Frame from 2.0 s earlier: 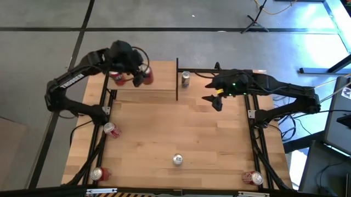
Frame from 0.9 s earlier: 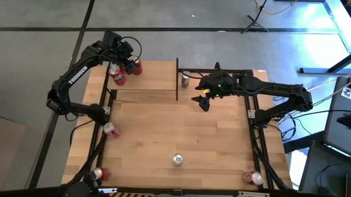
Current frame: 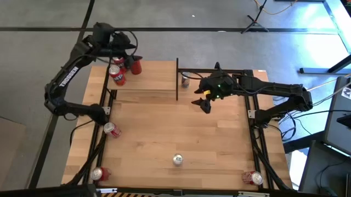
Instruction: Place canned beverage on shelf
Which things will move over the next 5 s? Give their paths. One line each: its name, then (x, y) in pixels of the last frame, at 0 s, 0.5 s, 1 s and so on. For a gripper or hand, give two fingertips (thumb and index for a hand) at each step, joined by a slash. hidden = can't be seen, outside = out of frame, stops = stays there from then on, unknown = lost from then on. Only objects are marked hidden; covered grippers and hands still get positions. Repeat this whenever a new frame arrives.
red soda can: (101, 174) (101, 174) (101, 174) hidden hidden hidden hidden (101, 174) hidden hidden (133, 149)
robot's left gripper: (136, 48)/(142, 57) (157, 82)/(158, 94) (167, 112)/(168, 123) (133, 152)/(138, 162) (103, 165)/(105, 179) (101, 167)/(99, 182) (98, 166)/(97, 180) (95, 167)/(94, 182) (99, 168)/(99, 181) (104, 170)/(108, 180) (126, 144)/(131, 152)
robot's right gripper: (192, 104)/(195, 95) (201, 122)/(202, 112) (212, 138)/(210, 126) (211, 138)/(211, 126) (210, 135)/(210, 123) stops

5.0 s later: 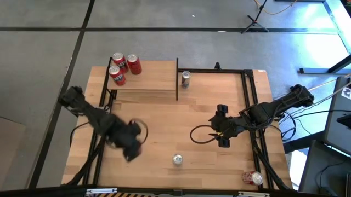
red soda can: (133, 149) (152, 108) (145, 85) (145, 84) (146, 87) (146, 86) (145, 86) (144, 84) (136, 79) (134, 77) (134, 77)
robot's left gripper: (126, 144)/(131, 152) (144, 103)/(149, 111) (138, 77)/(143, 84) (136, 79)/(141, 86) (137, 82)/(141, 89) (139, 81)/(143, 88) (140, 78)/(144, 86) (140, 76)/(145, 83) (132, 70)/(137, 78) stops
robot's right gripper: (209, 133)/(209, 121) (209, 127)/(210, 115) (207, 111)/(210, 101) (180, 85)/(183, 74) (159, 84)/(159, 83) (156, 87)/(156, 86) (154, 88)/(154, 88) (152, 89)/(152, 88) (161, 84)/(161, 83) stops

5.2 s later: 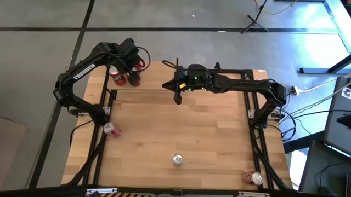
slim silver can: hidden hidden (185, 79) (185, 79) (185, 79) (185, 79) (185, 79) (187, 78) (188, 71) (175, 60) (159, 61)
human hand: outside outside outside outside (209, 195)/(211, 187) (205, 194)/(208, 186) (205, 194)/(208, 186) (204, 194)/(207, 187) (205, 196)/(208, 190) (187, 195)/(190, 188) (168, 195)/(169, 186)
robot's left gripper: (131, 69)/(137, 78) (133, 58)/(140, 67) (157, 65)/(161, 76) (156, 63)/(163, 72) (157, 65)/(163, 74) (157, 67)/(163, 76) (157, 67)/(163, 76) (157, 66)/(163, 76) (153, 64)/(159, 74) (145, 60)/(151, 71) (139, 59)/(145, 69)
robot's right gripper: (162, 86)/(163, 85) (165, 84)/(165, 84) (192, 70)/(192, 68) (189, 73)/(195, 63) (186, 77)/(191, 68) (183, 79)/(187, 70) (184, 80)/(188, 71) (182, 79)/(186, 73) (187, 70)/(190, 64) (173, 57)/(176, 51) (154, 60)/(157, 53)

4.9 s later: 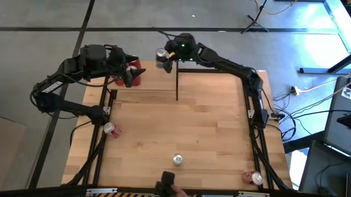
slim silver can: (161, 59) (151, 68) (150, 68) stops
human hand: (171, 195)/(172, 186) (158, 195)/(159, 189) (157, 195)/(157, 188) (157, 195)/(157, 186) (156, 194)/(155, 186) (156, 193)/(157, 183) (155, 191)/(157, 183) (154, 190)/(157, 184) (158, 192)/(161, 186) (172, 195)/(174, 189) outside
robot's left gripper: (139, 59)/(145, 69) (139, 59)/(145, 69) (139, 59)/(145, 69) (139, 59)/(145, 70) (139, 59)/(145, 70) (139, 59)/(145, 70) (139, 59)/(145, 70) (139, 59)/(145, 70) (139, 59)/(145, 70) (139, 59)/(145, 70) (150, 74)/(154, 86)
robot's right gripper: (157, 58)/(160, 51) (147, 68)/(149, 61) (146, 67)/(149, 61) (145, 68)/(148, 59) (144, 68)/(146, 59) (144, 65)/(147, 56) (144, 65)/(147, 56) (144, 65)/(147, 57) (143, 67)/(148, 55) (154, 60)/(159, 47) (182, 76)/(184, 61)

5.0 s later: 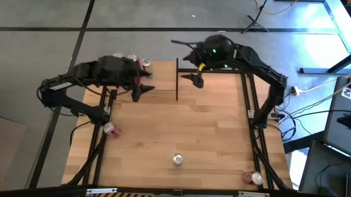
slim silver can: (178, 160) (178, 160) (178, 160) (178, 160) (178, 160) (178, 159) (171, 139) (161, 100) (161, 76) (151, 76) (146, 79)
robot's left gripper: (150, 74)/(154, 86) (165, 108)/(169, 120) (163, 145)/(166, 158) (165, 153)/(169, 165) (168, 151)/(173, 163) (168, 151)/(173, 163) (156, 146)/(160, 159) (137, 122)/(141, 136) (129, 109)/(132, 122) stops
robot's right gripper: (182, 76)/(184, 61) (199, 113)/(199, 99) (199, 150)/(196, 136) (190, 162)/(187, 148) (179, 167)/(176, 153) (175, 164)/(173, 156) (166, 145)/(166, 136) (155, 99)/(157, 90) (157, 74)/(161, 67) (145, 76)/(149, 69) (142, 78)/(145, 72)

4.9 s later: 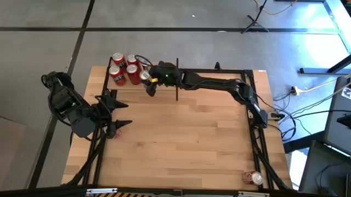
robot's left gripper: (129, 107)/(132, 121) (129, 107)/(132, 121) (129, 107)/(132, 121) (129, 107)/(132, 121) (129, 107)/(132, 121) (129, 107)/(132, 121) (129, 107)/(132, 121) (131, 114)/(136, 125) (124, 114)/(131, 123) (120, 116)/(129, 127) (115, 118)/(125, 127)
robot's right gripper: (142, 79)/(145, 72) (143, 76)/(146, 70) (142, 77)/(146, 70) (142, 78)/(147, 68) (142, 77)/(147, 67) (145, 69)/(151, 58) (165, 81)/(169, 68) (182, 103)/(183, 90) (193, 115)/(194, 102) (193, 111)/(194, 98) (194, 112)/(195, 99)

